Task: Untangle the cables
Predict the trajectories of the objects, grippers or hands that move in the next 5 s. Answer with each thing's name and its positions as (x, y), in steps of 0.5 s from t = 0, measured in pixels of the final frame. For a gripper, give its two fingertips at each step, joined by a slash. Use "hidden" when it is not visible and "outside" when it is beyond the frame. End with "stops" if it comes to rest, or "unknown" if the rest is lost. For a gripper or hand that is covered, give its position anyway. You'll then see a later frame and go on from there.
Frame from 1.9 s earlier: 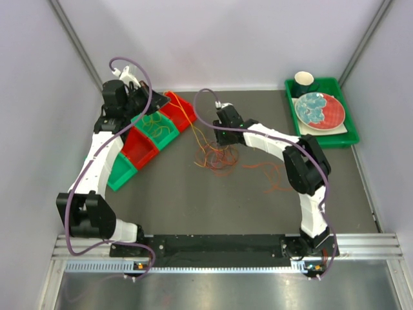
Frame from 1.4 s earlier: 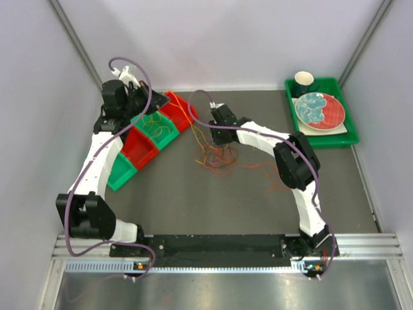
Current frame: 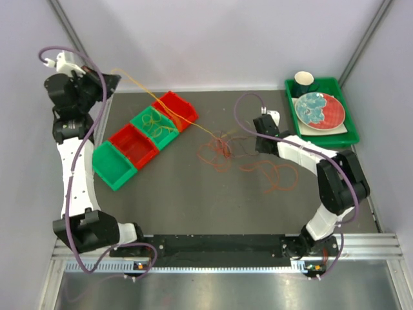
yellow cable: (173, 110) (158, 94) (150, 82) (159, 81) (166, 84) (173, 87) (172, 87) (174, 92) (164, 89) (144, 81) (137, 80)
orange cable: (216, 154) (211, 154) (207, 156) (206, 157) (205, 159) (205, 160) (205, 160) (210, 164) (217, 164) (227, 161) (231, 160)
thin pink cable: (226, 147) (226, 148) (227, 153) (228, 162) (228, 163) (228, 163) (228, 163) (232, 166) (238, 167) (243, 167) (246, 167)
thin dark brown cable: (237, 147) (235, 146) (232, 147) (228, 149) (221, 152) (214, 154) (214, 155) (222, 159) (233, 160) (244, 159) (248, 158)
robot's left gripper: (119, 76)/(119, 76) (101, 50)/(101, 50) (93, 21)/(93, 21) (132, 39)/(132, 39) (147, 40)/(147, 40) (146, 41)/(146, 41) (146, 40)/(146, 40) (144, 41)/(144, 41) (118, 38)/(118, 38) (101, 39)/(101, 39) (103, 38)/(103, 38)
robot's right gripper: (263, 147)/(263, 147) (266, 149)/(266, 149) (267, 151)/(267, 151) (247, 145)/(265, 146) (199, 138)/(216, 137) (190, 146)/(205, 146) (189, 147)/(198, 147) (202, 155)/(202, 155) (245, 152)/(245, 152) (253, 153)/(253, 153) (251, 153)/(251, 153)

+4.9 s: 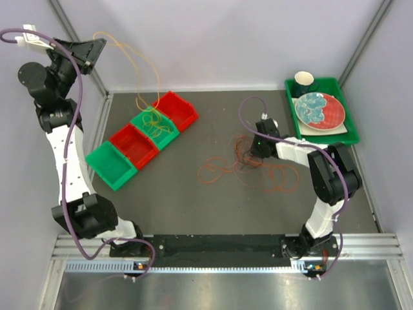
yellow cable: (137, 79) (136, 84) (159, 111) (158, 117) (152, 120) (155, 123) (158, 124) stops
robot's left gripper: (103, 39)/(103, 39) (110, 45)/(110, 45) (140, 80)/(140, 80) (147, 93)/(147, 93) (126, 83)/(126, 83) (146, 101)/(146, 101) (148, 122)/(148, 122) (151, 129)/(151, 129) (147, 125)/(155, 122) (152, 101)/(161, 98) (164, 113)/(172, 111)
robot's right gripper: (252, 153)/(252, 153) (249, 154)/(249, 154) (247, 154)/(247, 154) (247, 154)/(247, 154) (246, 154)/(246, 154) (244, 155)/(244, 155) stops

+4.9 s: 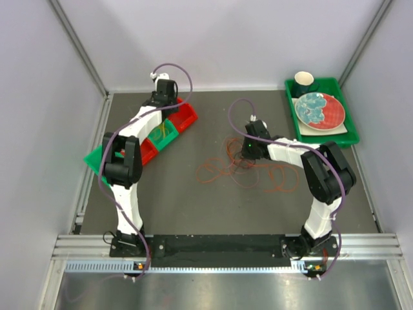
robot's left gripper: (165, 110)/(173, 108) (163, 113)/(169, 112) (163, 116)/(165, 116) (158, 112)/(158, 112) (152, 118)/(165, 115) (161, 123)/(162, 123) (155, 117)/(155, 117) (176, 106)/(176, 106) (147, 120)/(147, 120) (153, 125)/(153, 125) (154, 130)/(161, 127)

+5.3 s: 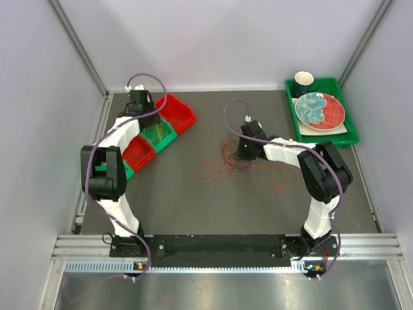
robot's left gripper: (152, 123)/(159, 120) (133, 105)/(145, 100) (121, 119)/(132, 114) (132, 117)/(132, 117) (147, 119)/(147, 119) (151, 131)/(151, 131) (145, 126)/(150, 122) (150, 110)/(159, 107) (165, 121)/(175, 121) (168, 118)/(176, 119) (168, 117)/(175, 117)

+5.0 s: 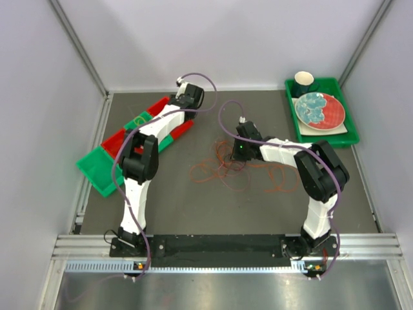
robot's left gripper: (168, 117)/(175, 118) (165, 121)/(172, 121) (168, 123)/(168, 123) (150, 117)/(150, 117) (154, 137)/(154, 137) (151, 133)/(157, 131) (150, 125)/(155, 123) (133, 118)/(144, 114) (144, 125)/(144, 125) (152, 136)/(155, 135) (142, 119)/(160, 114)
robot's right gripper: (231, 158)/(231, 158) (231, 158)/(231, 158) (231, 159)/(231, 159) (231, 159)/(231, 159) (231, 159)/(231, 159) (229, 159)/(229, 159) (228, 160)/(228, 160) (227, 160)/(227, 160) (228, 160)/(228, 160) (228, 160)/(228, 160) (232, 149)/(232, 149)

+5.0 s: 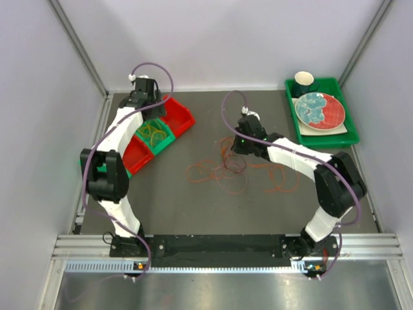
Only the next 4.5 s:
orange cable: (215, 161) (212, 161) (209, 161) (207, 161) (207, 161) (207, 161) (206, 157) (207, 153) (207, 151) (209, 137)
thin pink cable: (230, 172) (229, 172) (229, 171) (228, 170) (228, 170) (228, 170) (226, 169) (224, 167) (224, 167) (220, 157)
thin dark brown cable: (234, 162) (230, 161) (227, 161) (225, 160) (225, 160) (225, 160) (225, 160) (225, 160) (225, 159) (221, 147)
robot's left gripper: (142, 119)/(160, 114) (142, 106)/(163, 100) (146, 108)/(167, 103) (174, 165)/(194, 165) (181, 174)/(193, 173) (190, 172)/(190, 172) (189, 152)/(189, 152) (191, 149)/(191, 149) (191, 149)/(191, 149) (176, 145)/(176, 145)
robot's right gripper: (232, 149)/(232, 149) (231, 136)/(231, 136) (213, 125)/(218, 126) (229, 142)/(242, 144) (232, 144)/(244, 145) (222, 143)/(234, 144) (209, 152)/(220, 151) (213, 147)/(222, 147) (219, 149)/(221, 149) (234, 121)/(234, 121)

